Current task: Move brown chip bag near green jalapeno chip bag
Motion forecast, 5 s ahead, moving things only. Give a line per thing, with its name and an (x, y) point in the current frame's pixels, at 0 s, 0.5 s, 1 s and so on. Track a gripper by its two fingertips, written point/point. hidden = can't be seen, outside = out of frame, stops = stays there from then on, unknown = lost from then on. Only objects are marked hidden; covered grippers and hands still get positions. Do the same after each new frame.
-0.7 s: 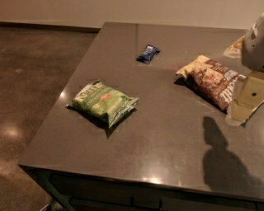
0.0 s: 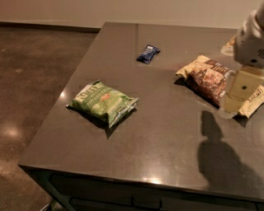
brown chip bag: (223, 85) (223, 85) (223, 85) (223, 85) (223, 85) (223, 85) (222, 83) (218, 82) (202, 84) (185, 86) (174, 90)
robot gripper: (225, 115)/(222, 51) (217, 104)/(221, 48) (209, 93)/(219, 45) (203, 86)/(219, 44) (202, 88)/(218, 49) (201, 88)/(214, 60) (200, 87)/(209, 70) (197, 84)/(201, 77) (184, 83)/(187, 77) (170, 83)/(173, 77) (161, 87)/(165, 80)

